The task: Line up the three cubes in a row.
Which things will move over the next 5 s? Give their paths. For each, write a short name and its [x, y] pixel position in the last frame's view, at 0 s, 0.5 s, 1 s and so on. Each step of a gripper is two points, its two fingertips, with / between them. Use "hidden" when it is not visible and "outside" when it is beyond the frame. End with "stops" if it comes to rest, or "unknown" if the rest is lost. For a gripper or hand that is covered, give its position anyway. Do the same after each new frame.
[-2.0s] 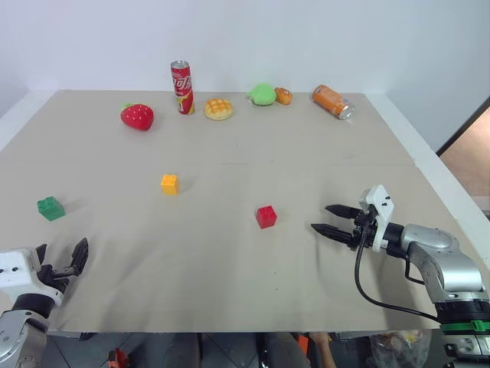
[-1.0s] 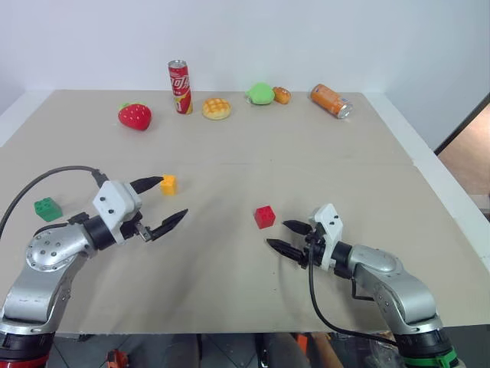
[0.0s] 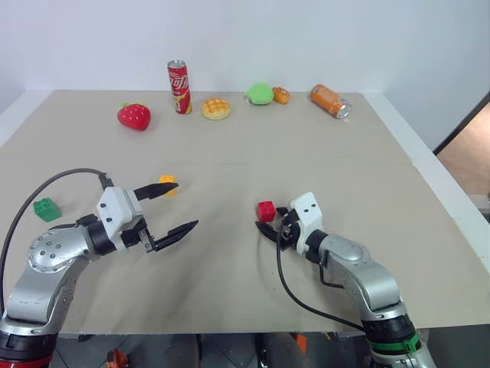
red cube: [266, 212] [263, 212] [254, 205] [244, 198] [240, 222] stops
left gripper: [178, 185]/[198, 221] [178, 187]/[197, 223] [160, 194]/[179, 227] [137, 202]/[157, 232] [136, 211]/[157, 241] [136, 205]/[158, 235] [122, 201]/[148, 224] [61, 228]/[98, 226] [17, 234]/[58, 229] [28, 219]/[68, 215] [37, 207]/[70, 204]
right gripper: [271, 209]/[255, 222] [266, 207]/[246, 221] [256, 202]/[241, 215] [246, 194]/[236, 209] [240, 215]/[234, 233] [240, 213]/[234, 230] [238, 209]/[237, 235] [261, 162]/[255, 192] [221, 195]/[217, 229] [217, 202]/[211, 236] [218, 201]/[211, 235]

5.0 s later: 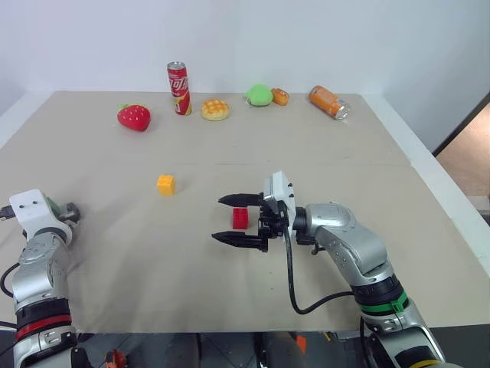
green cube: [48, 209] [76, 160] [165, 157] [198, 204] [201, 220] [193, 222] [195, 216] [198, 218] [195, 219] [194, 228] [194, 230]
left gripper: [37, 207]/[70, 204] [66, 161]/[90, 160] [159, 156]/[175, 165] [196, 198]/[203, 214] [200, 215]/[206, 231] [191, 217]/[198, 232] [194, 212]/[201, 227] [196, 213]/[203, 228] [200, 205]/[203, 232] [177, 207]/[187, 238] [171, 213]/[184, 242]
right gripper: [218, 201]/[211, 235] [227, 200]/[219, 233] [253, 192]/[243, 221] [264, 192]/[250, 219] [265, 194]/[250, 221] [266, 194]/[250, 221] [265, 197]/[250, 224] [265, 198]/[250, 225] [265, 197]/[250, 223] [259, 191]/[245, 219] [254, 189]/[242, 218]

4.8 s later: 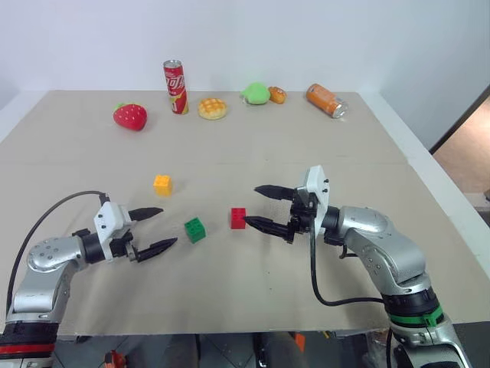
green cube: [194, 230] [194, 230] [196, 227] [195, 211] [198, 212] [200, 219] stops
left gripper: [163, 210]/[178, 238] [184, 219]/[194, 247] [190, 221]/[200, 239] [192, 207]/[202, 220] [197, 207]/[203, 222] [200, 210]/[205, 229] [200, 204]/[204, 228] [198, 202]/[201, 230] [180, 204]/[186, 233] [142, 197]/[160, 218] [138, 193]/[165, 202]
right gripper: [254, 189]/[242, 218] [253, 189]/[242, 219] [257, 188]/[245, 217] [260, 189]/[247, 217] [264, 194]/[249, 222] [266, 196]/[251, 224] [267, 194]/[253, 223] [266, 191]/[252, 219] [265, 187]/[250, 215] [266, 177]/[250, 202] [266, 168]/[249, 192]

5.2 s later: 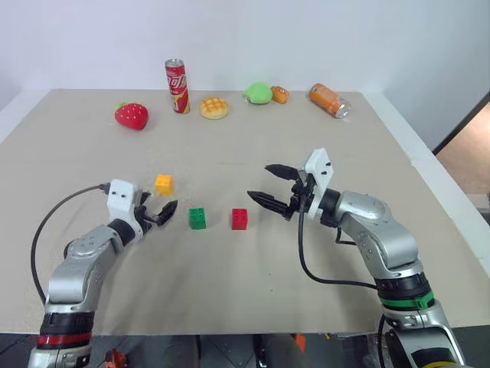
yellow cube: [165, 185] [165, 185] [165, 185] [165, 185] [157, 187] [149, 190] [167, 213] [162, 217] [169, 222] [171, 224] [171, 225]
left gripper: [150, 193]/[177, 201] [145, 191]/[173, 197] [154, 181]/[185, 186] [149, 187]/[179, 192] [145, 189]/[168, 195] [142, 190]/[156, 198] [163, 208]/[171, 223] [159, 212]/[167, 227] [166, 217]/[173, 233] stops
right gripper: [265, 167]/[247, 192] [263, 169]/[247, 195] [263, 172]/[246, 198] [263, 173]/[246, 199] [262, 174]/[246, 200] [262, 176]/[247, 202] [276, 186]/[265, 214] [287, 199]/[276, 226] [287, 202]/[276, 230] [289, 209]/[278, 237] [291, 206]/[279, 235]

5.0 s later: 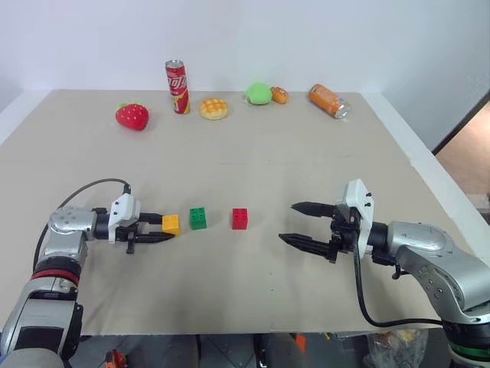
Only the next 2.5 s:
yellow cube: [171, 225] [158, 224] [155, 225] [152, 227] [153, 226] [157, 224]
left gripper: [168, 220]/[175, 235] [155, 219]/[162, 234] [149, 221]/[154, 243] [142, 223]/[144, 254] [106, 209]/[118, 226] [58, 177]/[88, 171]
right gripper: [291, 206]/[279, 235] [288, 205]/[276, 234] [286, 203]/[275, 232] [284, 200]/[273, 228] [294, 180]/[277, 200] [313, 152]/[287, 160]

